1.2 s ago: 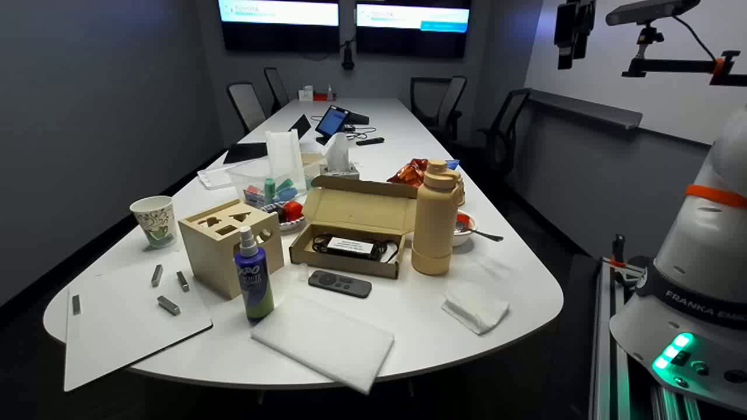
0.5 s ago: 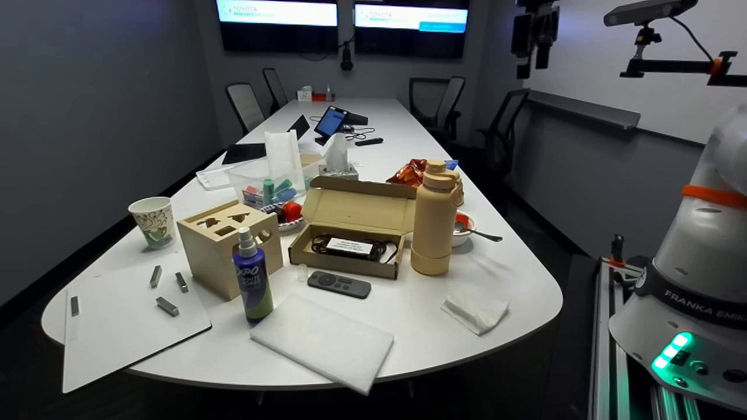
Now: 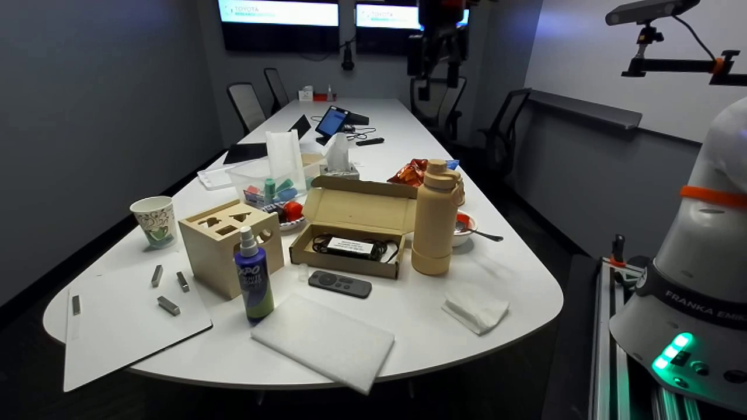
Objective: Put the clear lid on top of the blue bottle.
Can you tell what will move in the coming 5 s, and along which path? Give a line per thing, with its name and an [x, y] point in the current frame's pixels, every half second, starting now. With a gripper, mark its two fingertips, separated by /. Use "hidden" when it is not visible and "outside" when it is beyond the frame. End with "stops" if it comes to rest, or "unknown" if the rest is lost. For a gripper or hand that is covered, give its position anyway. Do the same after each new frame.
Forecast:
gripper: [451, 90]/[425, 102] [375, 138]/[346, 152] [343, 183]/[310, 199] [332, 227]/[297, 244] [321, 251]/[285, 267] [317, 262]/[278, 277] [324, 264]/[286, 277] [319, 259]/[281, 271] [320, 263]/[282, 275] [322, 267]/[284, 279] [315, 273]/[294, 280]

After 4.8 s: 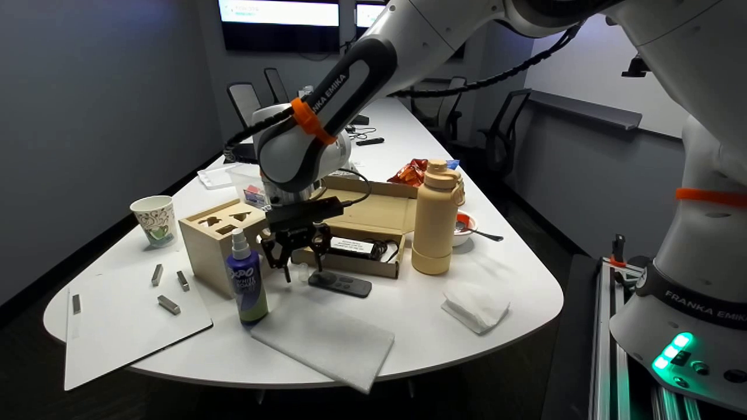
clear lid: [303, 274] [303, 272] [303, 262] [296, 223] [274, 192] [255, 196] [246, 206] [239, 215] [238, 221] [238, 225] [240, 232]
gripper: [319, 270]/[290, 280] [309, 273]/[299, 276] [308, 266]/[299, 269] [306, 222]/[296, 225] [279, 184]/[267, 186] [263, 196]/[250, 200] [254, 211]/[241, 216] [249, 211]/[237, 216] [246, 218]/[234, 223] [247, 221]/[235, 227] [249, 225]/[237, 230]

